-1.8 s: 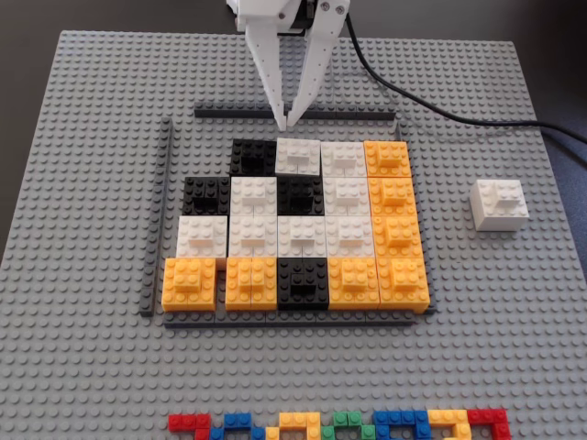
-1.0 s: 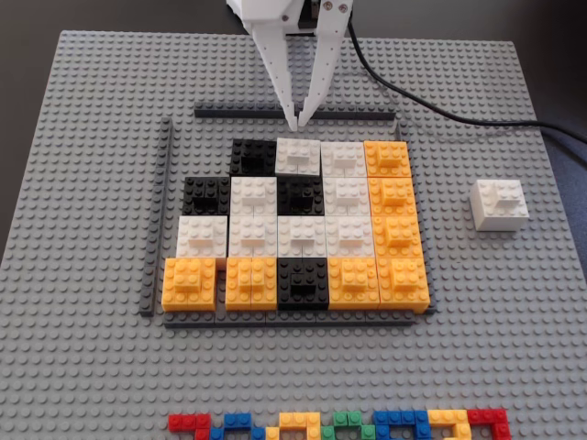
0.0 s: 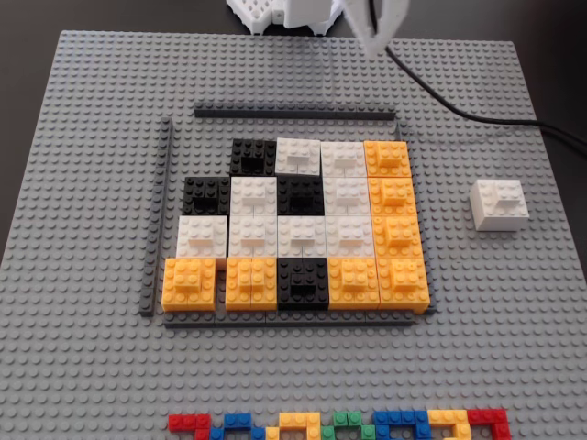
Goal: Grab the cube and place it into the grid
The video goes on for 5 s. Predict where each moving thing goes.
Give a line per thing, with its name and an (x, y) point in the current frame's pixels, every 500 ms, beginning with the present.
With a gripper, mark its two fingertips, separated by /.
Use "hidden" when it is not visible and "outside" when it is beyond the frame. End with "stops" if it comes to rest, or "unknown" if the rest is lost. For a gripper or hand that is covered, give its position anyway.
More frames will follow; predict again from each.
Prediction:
white robot gripper: (371, 57)/(378, 52) (450, 62)/(458, 58) (526, 87)/(534, 82) (516, 147)/(535, 143) (503, 175)/(560, 172) (499, 181)/(578, 179) (497, 187)/(575, 185) (493, 190)/(568, 189) (491, 194)/(561, 194) (490, 196)/(536, 195) (489, 188)/(520, 187)

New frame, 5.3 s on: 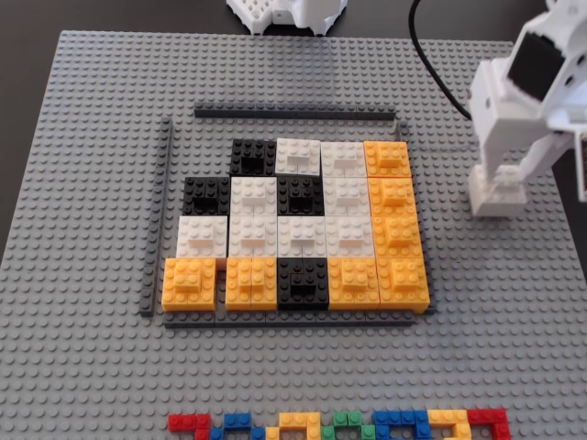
white brick cube: (497, 190) (533, 106) (459, 67) (304, 65) (216, 78) (208, 111) (204, 137) (206, 148) (209, 159) stops
white robot gripper: (489, 181)/(520, 180) (523, 90)/(558, 86) (439, 45)/(482, 40) (285, 40)/(325, 41) (200, 57)/(235, 63) (193, 93)/(226, 98) (189, 121)/(221, 126) (192, 134)/(223, 139) (194, 148)/(225, 153) (194, 154)/(225, 157) (189, 153)/(236, 160)

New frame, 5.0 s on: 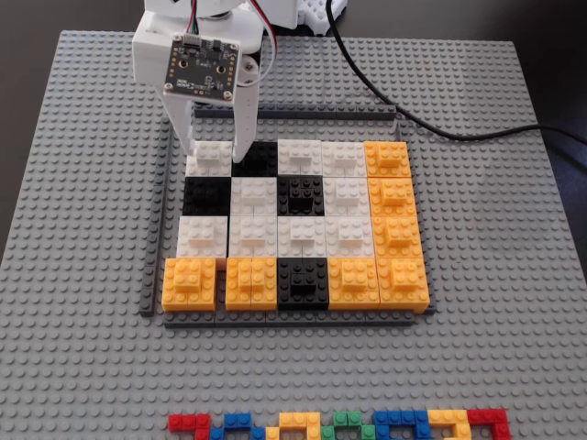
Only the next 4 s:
white robot gripper: (189, 153)/(237, 160) (197, 125)/(244, 132) (206, 96)/(252, 104) (223, 58)/(260, 67) outside (269, 64)/(278, 62) (267, 113)/(276, 111) (274, 130)/(283, 127) (286, 129)/(295, 126)

